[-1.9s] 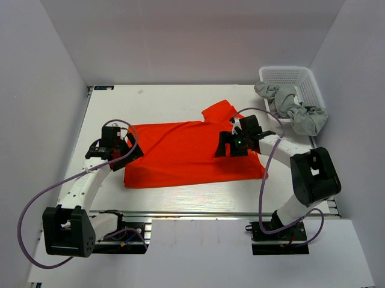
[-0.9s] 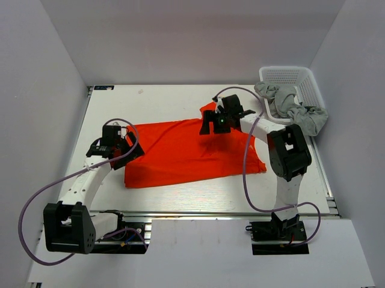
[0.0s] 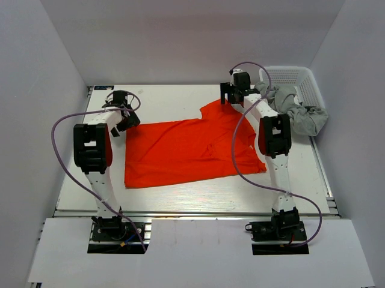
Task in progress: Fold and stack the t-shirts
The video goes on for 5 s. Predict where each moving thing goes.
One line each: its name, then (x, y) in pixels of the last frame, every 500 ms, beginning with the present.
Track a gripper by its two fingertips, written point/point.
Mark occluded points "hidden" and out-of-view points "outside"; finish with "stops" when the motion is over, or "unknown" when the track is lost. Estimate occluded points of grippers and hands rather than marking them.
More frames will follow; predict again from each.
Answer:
red t-shirt: (196, 149) (196, 149) (196, 149) (195, 151) (195, 155) (195, 160) stops
robot's left gripper: (119, 135)/(134, 127) (124, 133)/(131, 129) (130, 129)/(130, 129) (128, 132)/(128, 132) (128, 144)/(128, 144) (127, 154)/(127, 154) (124, 163)/(125, 162) (111, 177)/(125, 162) (130, 161)/(145, 150) (136, 158)/(150, 149) (137, 156)/(152, 148)
robot's right gripper: (222, 101)/(237, 99) (219, 102)/(226, 101) (220, 104)/(220, 104) (228, 101)/(228, 101) (239, 122)/(239, 122) (249, 137)/(249, 137) (255, 149)/(255, 149) (243, 159)/(260, 162) (216, 145)/(229, 144) (205, 152)/(216, 150) (211, 166)/(222, 160)

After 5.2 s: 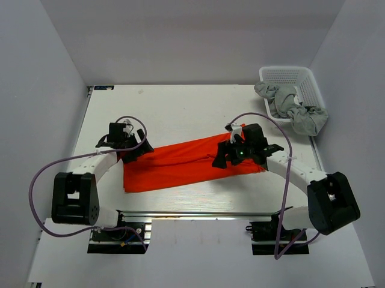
red t-shirt: (194, 162) (194, 162) (194, 162) (194, 162) (193, 163) (193, 164) (192, 163) (188, 159) (185, 155) (183, 152) (188, 152)
robot's left gripper: (138, 158)/(153, 150) (133, 177)/(149, 168) (132, 155)/(148, 146) (132, 152)/(149, 145) (133, 167)/(149, 159) (130, 180)/(146, 171) (133, 159)/(149, 150) (138, 179)/(153, 170) (144, 183)/(158, 174) (158, 173)/(171, 171) (159, 169)/(174, 168)
robot's right gripper: (212, 164)/(224, 159) (210, 148)/(225, 145) (205, 150)/(218, 145) (211, 168)/(222, 163) (210, 167)/(221, 161) (210, 163)/(222, 159) (211, 157)/(223, 153) (219, 158)/(234, 161) (211, 142)/(224, 147) (202, 121)/(216, 121) (210, 120)/(224, 118)

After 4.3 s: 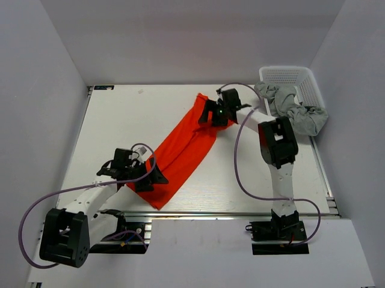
red t-shirt: (182, 152) (186, 152) (191, 151) (196, 151) (205, 150) stops
robot's left gripper: (154, 188)/(168, 182) (159, 163)/(174, 161) (166, 179)/(177, 179) (195, 186)/(210, 189) (220, 186)/(232, 196) (155, 185)/(175, 183) (147, 192)/(166, 186) (143, 194)/(162, 188) (143, 195)/(161, 188) (142, 196)/(161, 189) (151, 188)/(171, 186)
robot's right gripper: (200, 122)/(213, 125) (208, 122)/(222, 119) (210, 122)/(225, 122) (203, 107)/(216, 107) (213, 100)/(226, 98) (223, 133)/(240, 131) (197, 187)/(210, 174) (193, 201)/(202, 184) (199, 193)/(207, 182) (207, 197)/(221, 186) (212, 198)/(229, 190)

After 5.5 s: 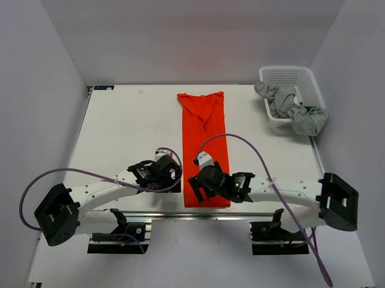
red t-shirt: (205, 150) (205, 150) (205, 150) (205, 150) (205, 150) (205, 150) (204, 146) (204, 134) (204, 130) (204, 127) (203, 125)
robot's left gripper: (159, 188)/(179, 189) (157, 188)/(176, 187) (158, 187)/(177, 188) (173, 189)/(191, 194) (180, 203)/(190, 206) (188, 206)/(189, 206) (189, 194)/(189, 194) (190, 162)/(190, 162) (186, 138)/(186, 138) (185, 125)/(185, 125) (184, 121)/(186, 121)
robot's right gripper: (196, 192)/(212, 182) (206, 191)/(224, 185) (216, 196)/(234, 192) (211, 192)/(229, 188) (217, 200)/(232, 198) (219, 200)/(227, 199) (222, 196)/(222, 196) (221, 165)/(221, 165) (221, 136)/(221, 136) (220, 121)/(220, 121) (217, 119)/(220, 119)

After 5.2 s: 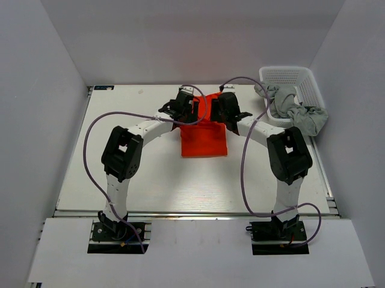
red t-shirt: (203, 125) (203, 125) (203, 125) (204, 124) (204, 123) (204, 123) (204, 123) (204, 123) (204, 123) (204, 123) (204, 144)
robot's left gripper: (178, 118)/(193, 119) (157, 135)/(176, 135) (146, 161)/(165, 160) (146, 161)/(165, 160) (148, 161)/(167, 159) (147, 160)/(167, 159) (148, 160)/(167, 160) (162, 154)/(180, 155) (177, 151)/(187, 153) (188, 150)/(188, 150) (191, 158)/(191, 158)
robot's right gripper: (213, 115)/(224, 115) (200, 126)/(214, 124) (189, 130)/(202, 128) (193, 106)/(207, 103) (189, 122)/(202, 117) (177, 135)/(187, 130) (178, 108)/(191, 105) (213, 120)/(230, 121) (219, 149)/(234, 150) (223, 149)/(223, 149) (226, 155)/(226, 155)

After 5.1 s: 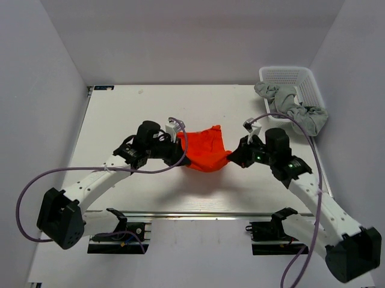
red t-shirt: (204, 149) (206, 162) (207, 159) (207, 154) (205, 148) (205, 145) (205, 145) (206, 145) (205, 144) (196, 139) (148, 106)
robot's left gripper: (191, 162)/(191, 162) (189, 167)/(189, 167) (190, 151)/(190, 151) (186, 141)/(186, 141) (185, 133)/(185, 133) (176, 122)/(189, 119) (176, 143)/(190, 143) (184, 145)/(193, 145) (194, 144)/(194, 144) (183, 129)/(184, 129) (134, 95)/(134, 95)
robot's right gripper: (227, 156)/(227, 156) (229, 157)/(229, 157) (230, 144)/(230, 144) (227, 135)/(227, 135) (224, 129)/(224, 129) (214, 116)/(229, 116) (213, 134)/(226, 133) (214, 140)/(228, 140) (216, 140)/(230, 139) (218, 141)/(231, 138) (219, 139)/(233, 136)

